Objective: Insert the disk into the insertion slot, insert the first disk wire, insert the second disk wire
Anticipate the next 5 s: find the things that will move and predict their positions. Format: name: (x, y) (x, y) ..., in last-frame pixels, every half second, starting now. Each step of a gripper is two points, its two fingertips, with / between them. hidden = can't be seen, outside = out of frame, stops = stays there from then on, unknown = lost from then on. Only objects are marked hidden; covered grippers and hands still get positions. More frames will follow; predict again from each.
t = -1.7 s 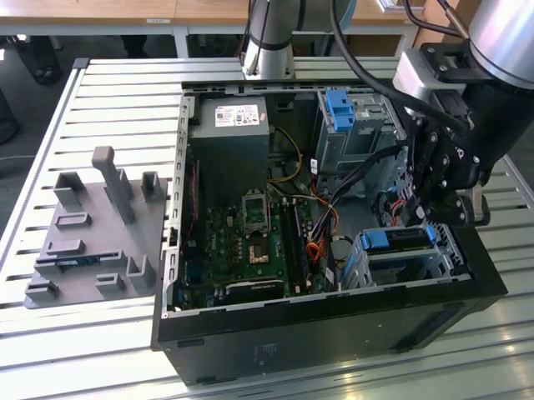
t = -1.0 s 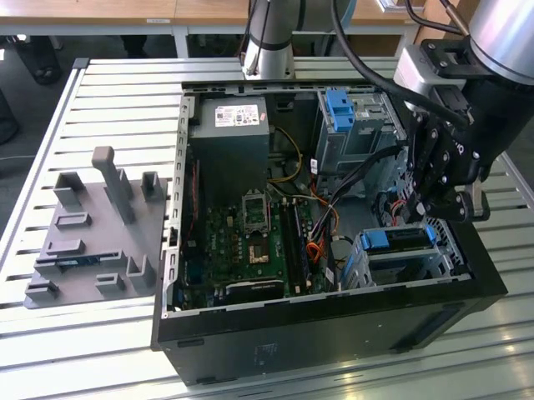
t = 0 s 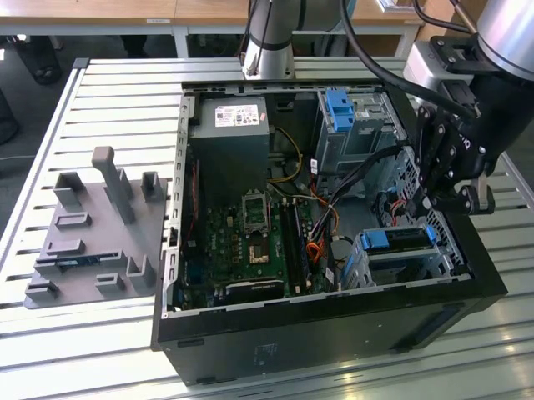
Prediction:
gripper: (425, 194)/(425, 195) (423, 191)/(425, 194) (419, 183)/(427, 198) (417, 182)/(426, 198) (416, 181)/(424, 196) (416, 181)/(424, 196) (418, 184)/(422, 194) (419, 186)/(422, 192) stops

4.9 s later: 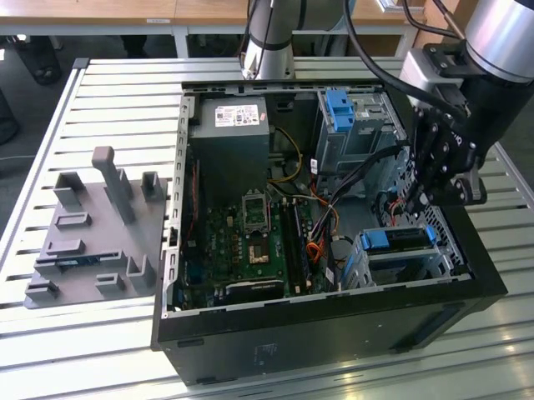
disk power connector with red and orange wires: (400, 210) (401, 213) (401, 216) (402, 218) (402, 220) (402, 222) stops
gripper: (420, 188)/(423, 192) (421, 191)/(424, 195) (422, 194)/(425, 198) (422, 196)/(425, 200) (420, 199)/(423, 202) (421, 200)/(424, 204) (422, 204)/(425, 207) stops

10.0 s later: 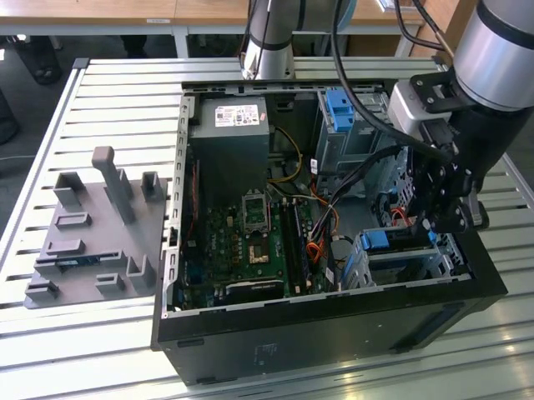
gripper: (422, 199)/(430, 211) (423, 201)/(429, 208) (426, 204)/(426, 204) (427, 203)/(427, 203) (427, 201)/(428, 202) (428, 199)/(429, 199) stops

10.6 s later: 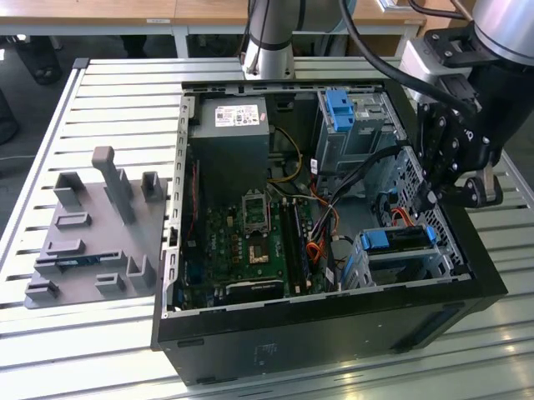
gripper: (432, 188)/(432, 189) (416, 191)/(416, 191) (406, 186)/(407, 186) (400, 185)/(400, 185) (394, 179)/(397, 183) (390, 178)/(394, 183) (389, 181)/(395, 189) (390, 186)/(396, 194) (391, 188)/(396, 196) (393, 191)/(395, 194) (388, 185)/(390, 187)

